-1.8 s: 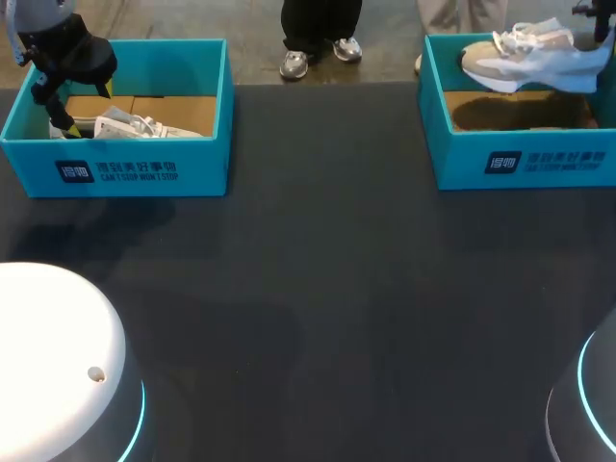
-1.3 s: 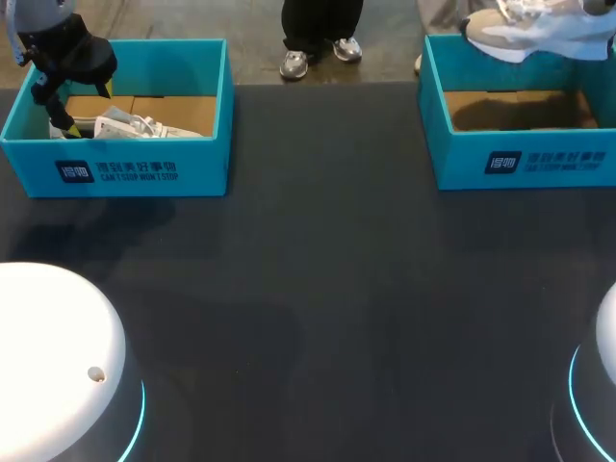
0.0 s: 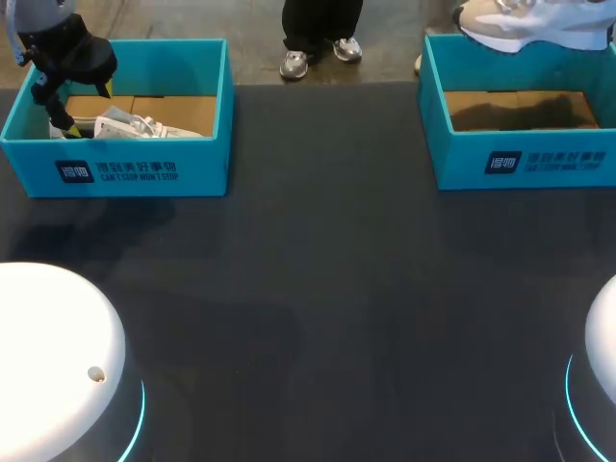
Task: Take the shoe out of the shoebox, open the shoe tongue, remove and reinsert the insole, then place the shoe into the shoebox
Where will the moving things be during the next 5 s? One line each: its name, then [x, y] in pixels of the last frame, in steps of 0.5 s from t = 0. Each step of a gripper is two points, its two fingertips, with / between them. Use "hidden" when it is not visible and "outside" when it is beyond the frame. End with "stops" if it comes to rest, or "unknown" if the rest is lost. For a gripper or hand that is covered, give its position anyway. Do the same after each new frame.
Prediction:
white and beige sneaker: [535, 14] [510, 34] [475, 53] [435, 80] [395, 129] [355, 179] [334, 218] [321, 249] [315, 258] [322, 265] [326, 268]
robot's right gripper: outside [591, 22]/[597, 21] [560, 38]/[566, 37] [526, 60]/[532, 58] [496, 102]/[502, 101] [458, 163]/[465, 162] [439, 209]/[446, 208] [413, 226]/[419, 225] [399, 244]/[405, 243] [408, 252]/[414, 252] [408, 259]/[414, 259]

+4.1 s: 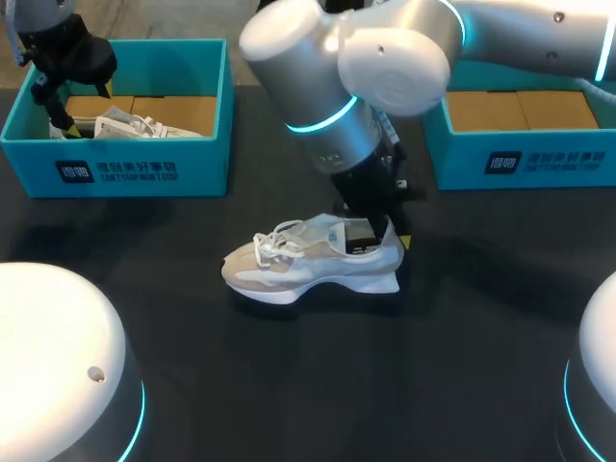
white and beige sneaker: [314, 260] [324, 266] stops
robot's right gripper: [400, 245]/[405, 245] [409, 253]/[415, 253] [408, 259]/[414, 258] [386, 250]/[430, 245] [386, 211]/[437, 195] [401, 194]/[443, 166] [408, 196]/[445, 167] [413, 197]/[447, 167] [431, 198]/[450, 160] stops

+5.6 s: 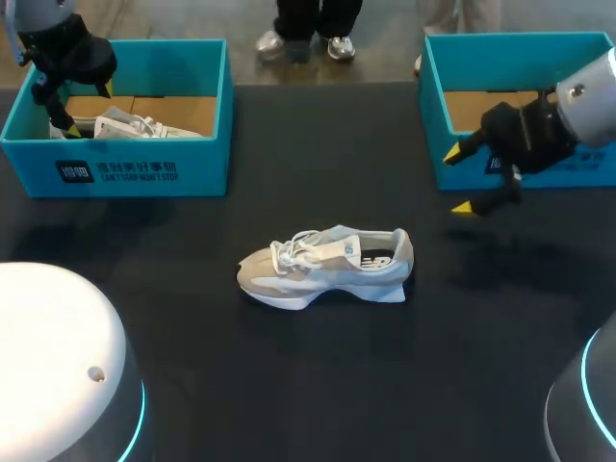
robot's right gripper: [456, 210]/[448, 166] [465, 234]/[459, 191] [461, 259]/[459, 218] [462, 277]/[460, 236] [461, 282]/[459, 240] [461, 281]/[459, 240] [451, 281]/[450, 240] [425, 279]/[425, 239] [402, 282]/[403, 243] [391, 283]/[391, 245] [381, 288]/[381, 251]

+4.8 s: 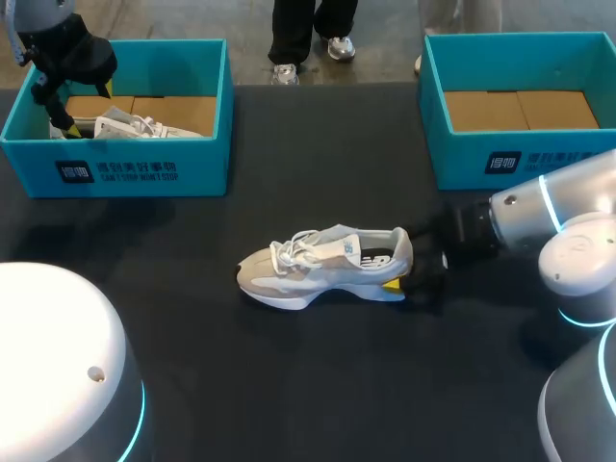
robot's left gripper: [104, 99]/[77, 133] [104, 99]/[77, 133] [104, 99]/[77, 133] [104, 99]/[77, 133] [104, 99]/[77, 133] [103, 103]/[89, 138] [102, 108]/[115, 143] [81, 121]/[118, 146] [82, 119]/[121, 143] [105, 132]/[151, 150] [155, 138]/[203, 153]

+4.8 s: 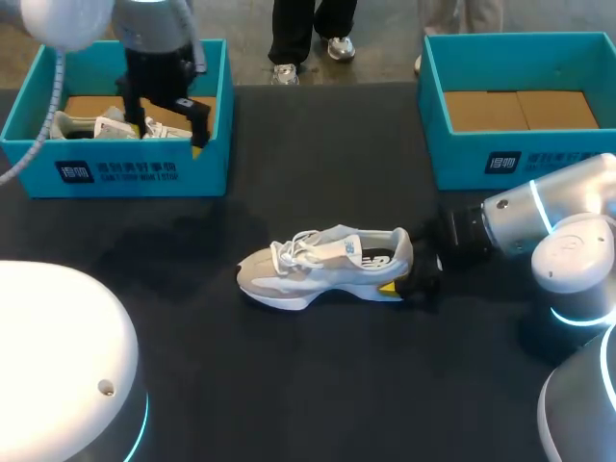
robot's left gripper: [144, 137]/[192, 153] [176, 155]/[227, 167] [214, 180]/[267, 191] [241, 195]/[294, 206] [269, 204]/[322, 216] [279, 207]/[330, 220] [291, 214]/[342, 229] [315, 218]/[362, 236] [326, 222]/[372, 240] [328, 227]/[374, 245] [322, 235]/[368, 252]

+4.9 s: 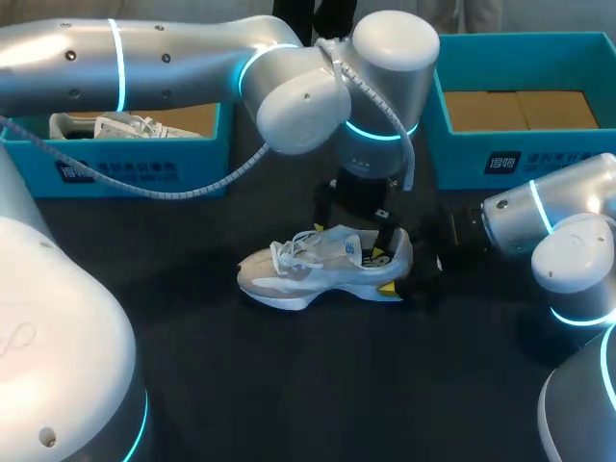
robot's left gripper: [326, 234]/[371, 252] [311, 239]/[358, 254] [298, 238]/[348, 249] [298, 236]/[335, 242] [307, 237]/[316, 238] [286, 233]/[289, 233] [264, 240]/[267, 240] [255, 258]/[258, 258] [240, 257]/[279, 260] [238, 236]/[287, 240] [252, 210]/[292, 225]

